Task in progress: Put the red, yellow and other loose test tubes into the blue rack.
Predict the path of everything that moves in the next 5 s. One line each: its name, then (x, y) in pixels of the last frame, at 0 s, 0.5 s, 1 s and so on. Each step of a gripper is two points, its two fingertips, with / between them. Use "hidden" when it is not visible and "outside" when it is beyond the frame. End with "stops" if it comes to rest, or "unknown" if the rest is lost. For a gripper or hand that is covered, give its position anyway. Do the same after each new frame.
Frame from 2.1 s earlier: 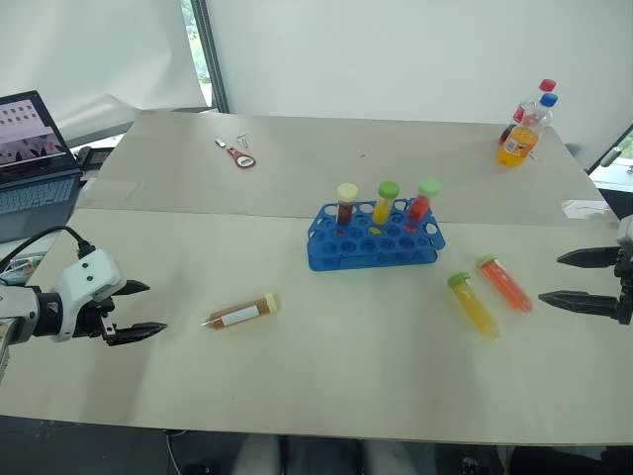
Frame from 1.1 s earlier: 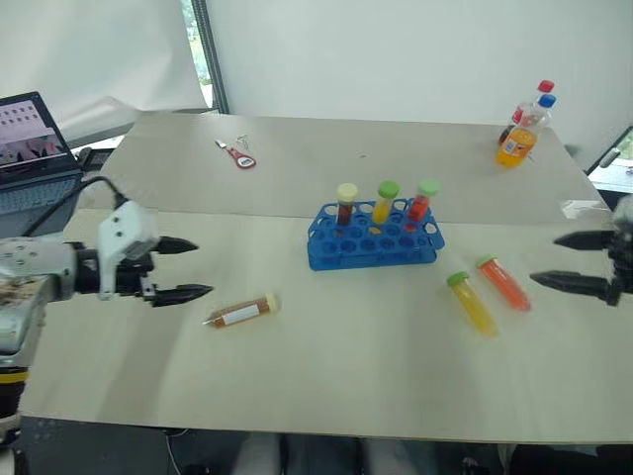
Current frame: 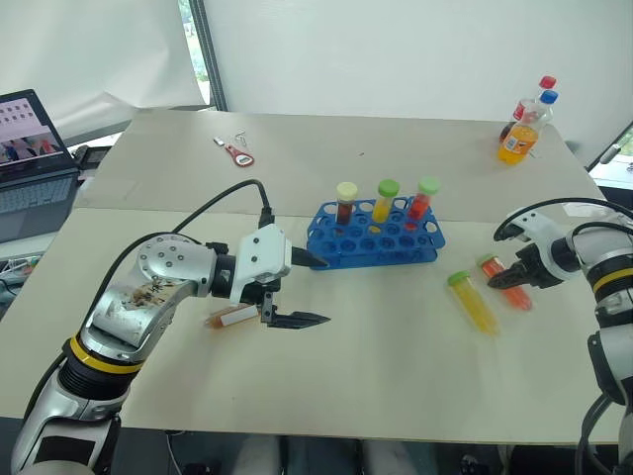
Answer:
red test tube with green cap: (505, 284) (514, 267) (446, 208) (430, 212) (429, 211) (429, 217) (432, 229) (432, 229) (432, 229) (432, 229) hidden
yellow test tube with green cap: (474, 305) (474, 305) (474, 305) (474, 305) hidden hidden (474, 305) (474, 305) (470, 301) (436, 265) (393, 214)
left gripper: (328, 264)/(330, 319) (320, 264)/(323, 317) (315, 236)/(326, 288) (322, 230)/(334, 282) (322, 233)/(335, 283) (324, 234)/(337, 283) (324, 244)/(335, 293) (327, 281)/(325, 336) (333, 285)/(330, 341) (318, 271)/(319, 323) (295, 248)/(303, 298)
right gripper: (515, 254)/(488, 284) (516, 253)/(497, 268) (455, 196)/(431, 208) (442, 203)/(419, 208) (440, 203)/(418, 207) (445, 207)/(417, 213) (475, 230)/(433, 246) (493, 272)/(459, 293) (475, 280)/(449, 296) (440, 248)/(419, 259) (404, 199)/(380, 204)

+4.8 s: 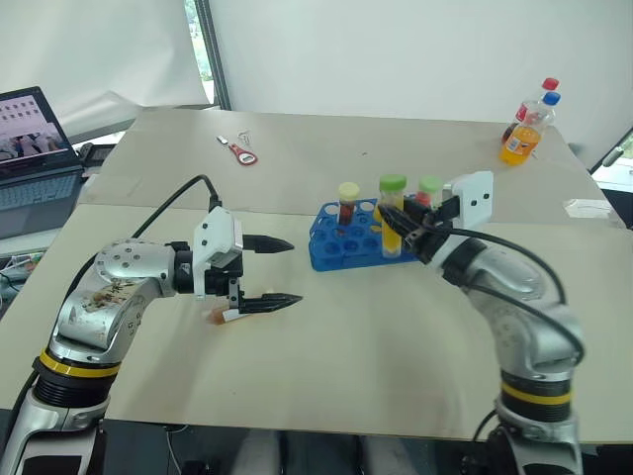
red test tube with green cap: hidden hidden hidden (425, 229) (425, 229) (432, 229) (435, 230) (435, 230) (440, 231) stops
yellow test tube with green cap: (392, 216) (395, 212) (391, 221) (387, 230) (386, 232) (393, 232) (397, 233) stops
brown test tube with cream cap and white label: (241, 313) (241, 313) (241, 313) (241, 313) (241, 313) (245, 309) (246, 308) (244, 308) (298, 256) (350, 221) (370, 216)
left gripper: (295, 247)/(303, 298) (296, 249)/(304, 299) (298, 244)/(309, 292) (300, 239)/(314, 285) (261, 244)/(273, 289) (243, 273)/(249, 315) (255, 283)/(257, 321) (258, 294)/(260, 316) (310, 240)/(317, 261) (359, 201)/(372, 215) (375, 197)/(391, 209)
right gripper: (402, 200)/(378, 206) (408, 198)/(384, 201) (406, 203)/(378, 206) (403, 208)/(373, 211) (407, 245)/(371, 263) (384, 283)/(357, 315) (363, 313)/(347, 357) (364, 290)/(347, 338) (387, 273)/(368, 321) (420, 262)/(392, 302) (440, 278)/(405, 311)

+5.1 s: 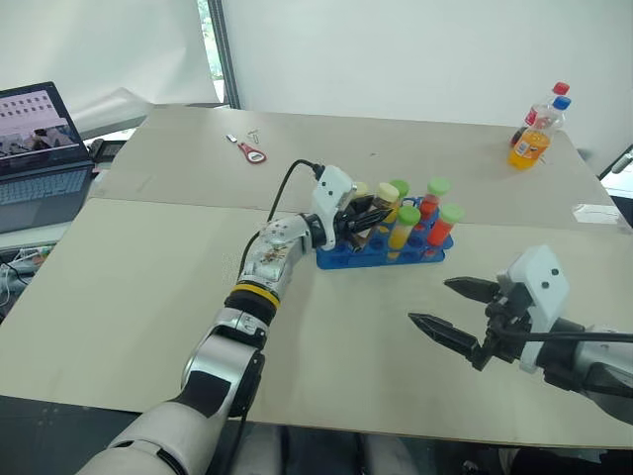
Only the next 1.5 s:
brown test tube with cream cap and white label: (373, 216) (370, 222) (363, 228) (354, 234)
left gripper: (377, 198)/(393, 210) (371, 203)/(390, 221) (360, 209)/(385, 234) (337, 229)/(355, 264)
right gripper: (443, 282)/(408, 315) (447, 270)/(409, 301) (448, 256)/(408, 287) (452, 244)/(410, 275)

